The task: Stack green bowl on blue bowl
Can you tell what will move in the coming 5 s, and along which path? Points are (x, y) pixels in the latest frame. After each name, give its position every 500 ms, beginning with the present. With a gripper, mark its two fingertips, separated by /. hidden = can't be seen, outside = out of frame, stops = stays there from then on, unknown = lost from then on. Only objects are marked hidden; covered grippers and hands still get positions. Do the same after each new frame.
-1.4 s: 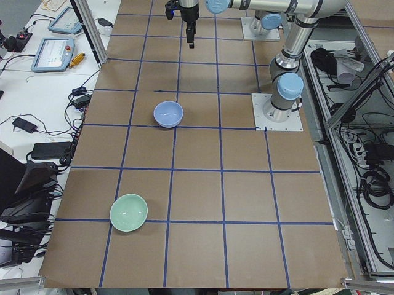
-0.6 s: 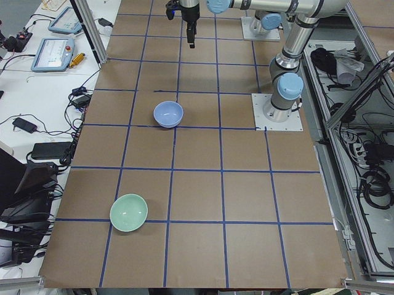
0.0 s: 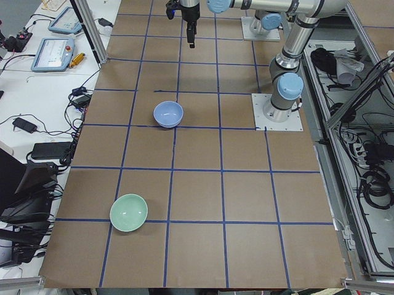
black robot gripper: (192, 48)/(192, 42) (190, 52)/(190, 45) (188, 55)/(189, 48) (184, 69)/(186, 60) (178, 94)/(184, 81) (169, 121)/(182, 109) (160, 149)/(179, 138) (150, 172)/(175, 163) (140, 185)/(165, 180) (131, 198)/(156, 196) (132, 205)/(156, 202)

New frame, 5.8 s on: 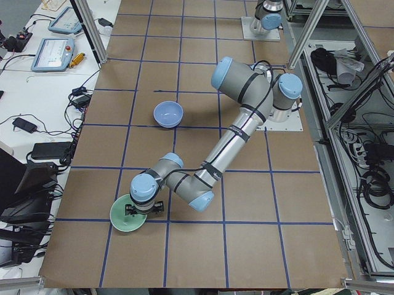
green bowl: (129, 213) (129, 213) (129, 217) (129, 215) (129, 212) (130, 191) (132, 158) (134, 125) (148, 113) (158, 106) (163, 109)
black robot gripper: (133, 216)/(157, 213) (139, 217)/(152, 215) (141, 217)/(148, 216) (142, 214)/(148, 213) (142, 210)/(148, 208) (143, 189)/(148, 187) (144, 154)/(149, 152) (147, 120)/(150, 118) (158, 107)/(161, 105) (167, 99)/(170, 97) (170, 101)/(174, 96)

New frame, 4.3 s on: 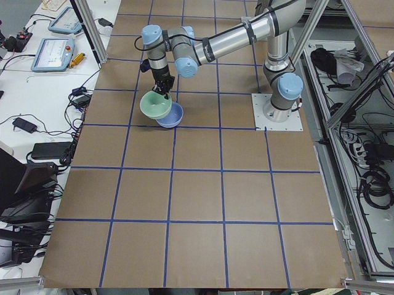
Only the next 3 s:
green bowl: (156, 105) (161, 108) (166, 110) stops
black robot gripper: (166, 99)/(168, 97) (169, 100)/(172, 97) (173, 101)/(176, 96) (177, 93)/(180, 87) (181, 76)/(184, 70) (186, 59)/(187, 53) (188, 49)/(189, 43)

